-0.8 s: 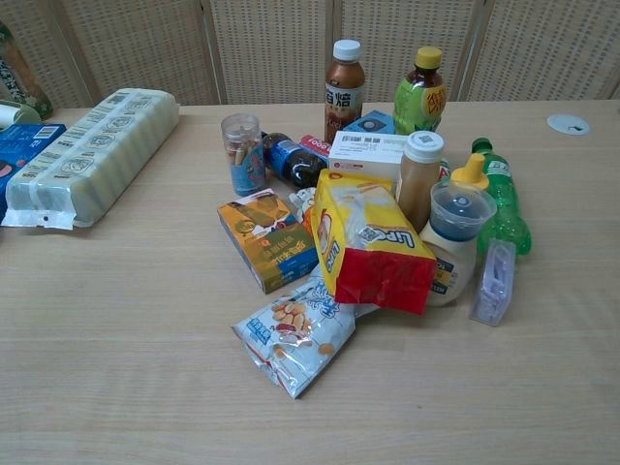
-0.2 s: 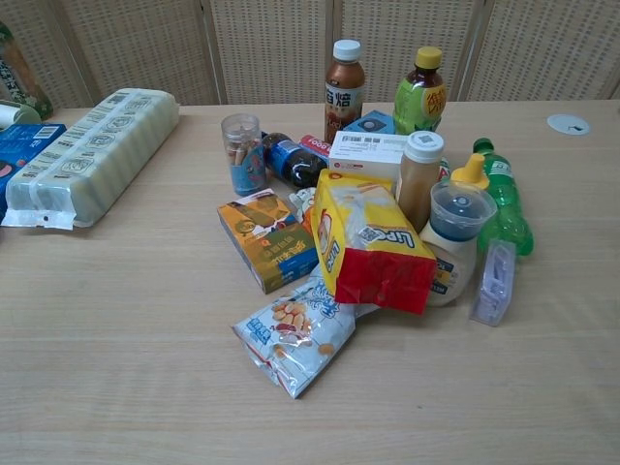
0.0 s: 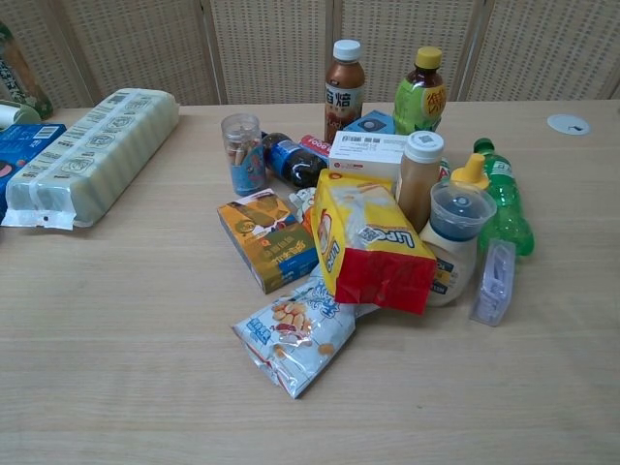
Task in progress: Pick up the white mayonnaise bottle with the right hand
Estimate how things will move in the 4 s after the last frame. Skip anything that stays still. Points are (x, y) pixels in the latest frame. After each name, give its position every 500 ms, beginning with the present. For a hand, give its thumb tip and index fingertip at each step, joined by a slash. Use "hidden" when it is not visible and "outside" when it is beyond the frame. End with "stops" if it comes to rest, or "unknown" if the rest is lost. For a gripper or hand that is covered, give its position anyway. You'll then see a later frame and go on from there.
white mayonnaise bottle: (450, 246) (450, 246) (446, 241) (443, 237) (445, 238) (450, 242) (462, 233) (515, 157) (564, 37)
green soda bottle: (502, 202) (500, 202) (501, 202) (502, 202) (501, 202) (501, 202) (503, 202) (529, 207) (567, 208)
honey bear bottle with yellow cap: (454, 204) (454, 204) (446, 192) (441, 181) (446, 187) (449, 199) (449, 203) (451, 209) (451, 210)
beige spice bottle with white cap: (417, 186) (417, 186) (409, 182) (403, 180) (407, 181) stops
white carton with barcode: (368, 159) (368, 159) (369, 159) (367, 156) (362, 155) (361, 159) (357, 158) stops
small white bottle with green label: (447, 180) (447, 180) hidden hidden hidden hidden (455, 178) (468, 177) (489, 177)
right five-fingered robot hand: outside (530, 307)/(481, 197) (500, 296)/(461, 187) (473, 282)/(445, 179) (465, 272)/(447, 177) (452, 253)/(452, 180) (460, 228)/(466, 171) (520, 145)/(534, 82) outside

